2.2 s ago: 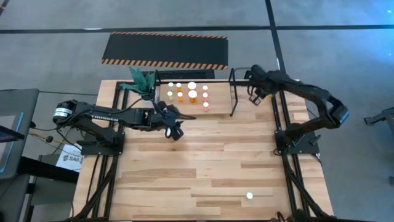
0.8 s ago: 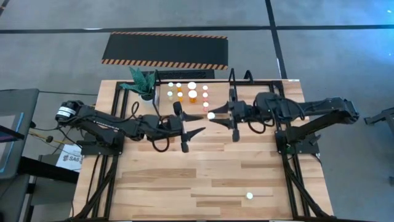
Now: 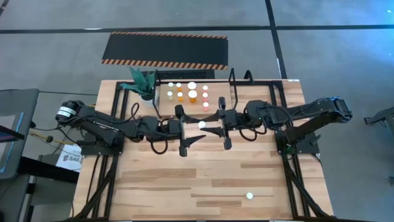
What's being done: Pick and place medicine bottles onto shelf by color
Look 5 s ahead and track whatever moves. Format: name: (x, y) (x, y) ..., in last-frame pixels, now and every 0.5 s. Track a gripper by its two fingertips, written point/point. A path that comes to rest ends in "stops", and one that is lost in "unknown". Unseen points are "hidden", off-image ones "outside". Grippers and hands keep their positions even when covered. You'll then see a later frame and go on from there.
small orange medicine bottle: (202, 126) (202, 125) (202, 123) (202, 122) (202, 119) (208, 125) (218, 137) (217, 139) (215, 144) stops
robot's left gripper: (205, 122)/(206, 135) (205, 125)/(206, 132) (205, 126)/(206, 130) (203, 120)/(205, 125) (199, 109)/(201, 112) (212, 124)/(213, 128) (222, 135)/(222, 139) (221, 136)/(222, 139) (219, 141)/(220, 144) (221, 143)/(221, 146) (221, 145)/(221, 148)
robot's right gripper: (202, 129)/(201, 122) (201, 131)/(200, 124) (204, 130)/(203, 121) (231, 127)/(230, 114) (244, 113)/(248, 100) (242, 116)/(246, 104) (236, 120)/(241, 110) (231, 125)/(235, 114) (226, 136)/(227, 125) (227, 147)/(222, 136) (223, 148)/(217, 138)

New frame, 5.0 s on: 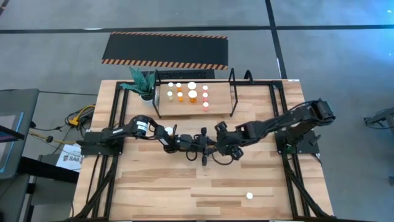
robot's left gripper: (221, 145)/(221, 148) (221, 144)/(221, 148) (221, 145)/(221, 148) (221, 145)/(221, 149) (221, 147)/(221, 151) (221, 149)/(220, 152) (221, 148)/(221, 151) (222, 144)/(222, 150) (222, 140)/(222, 150) (220, 136)/(221, 146) (191, 130)/(195, 139)
robot's right gripper: (223, 148)/(217, 138) (224, 152)/(217, 142) (222, 151)/(217, 143) (220, 150)/(216, 142) (221, 151)/(216, 145) (221, 153)/(216, 147) (220, 152)/(216, 148) (220, 151)/(216, 147) (231, 148)/(227, 144) (234, 142)/(232, 137) (227, 133)/(229, 128)

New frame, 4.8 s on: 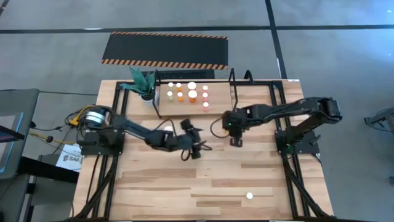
robot's left gripper: (206, 131)/(208, 141) (182, 131)/(188, 140) (179, 133)/(185, 142) (179, 133)/(185, 142) (179, 133)/(185, 142) (179, 133)/(185, 142) (180, 134)/(186, 142) (182, 137)/(187, 145) (182, 145)/(187, 154) (180, 154)/(184, 163) (179, 157)/(183, 167)
robot's right gripper: (229, 135)/(230, 130) (225, 133)/(227, 128) (225, 135)/(226, 130) (223, 135)/(224, 130) (224, 135)/(225, 127) (231, 130)/(233, 123) (250, 150)/(253, 143) (251, 161)/(254, 153) (249, 177)/(254, 171) (250, 192)/(256, 188) (247, 198)/(254, 192)

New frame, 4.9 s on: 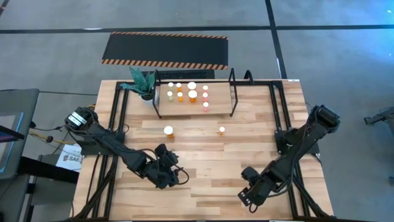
robot's right gripper: (247, 197)/(254, 192) (248, 198)/(254, 192) (247, 198)/(253, 192) (247, 197)/(253, 191) (248, 196)/(254, 190) (249, 197)/(253, 190) (250, 199)/(253, 192) (249, 198)/(251, 193) (238, 188)/(240, 183) (219, 163)/(219, 158) (209, 142)/(209, 137)

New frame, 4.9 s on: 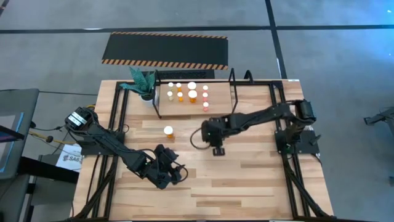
robot's left gripper: (179, 156)/(185, 165) (181, 154)/(187, 163) (182, 155)/(188, 163) (182, 155)/(188, 163) (181, 149)/(187, 157) (187, 137)/(193, 145) (200, 138)/(203, 149) (207, 136)/(209, 146) (207, 133)/(210, 143) (212, 135)/(214, 145) (212, 135)/(214, 145)
robot's right gripper: (210, 145)/(210, 140) (210, 141)/(209, 136) (211, 144)/(210, 139) (211, 145)/(209, 137) (218, 143)/(216, 134) (228, 141)/(228, 132) (238, 149)/(239, 140) (239, 144)/(241, 135) (242, 136)/(244, 127) stops

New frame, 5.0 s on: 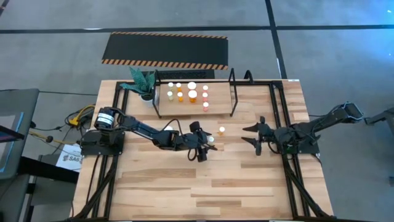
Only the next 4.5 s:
small green medicine bottle: (211, 141) (211, 141) (211, 141) (212, 142) (213, 140) (207, 121) (187, 112) (176, 112) (177, 112) (179, 110)
robot's left gripper: (212, 135)/(214, 145) (212, 134)/(215, 144) (212, 135)/(215, 145) (212, 137)/(214, 142) (214, 137)/(215, 141) (210, 121)/(212, 125) (184, 108)/(187, 111) (174, 107)/(177, 108) (180, 110)/(184, 112) (179, 106)/(183, 107)

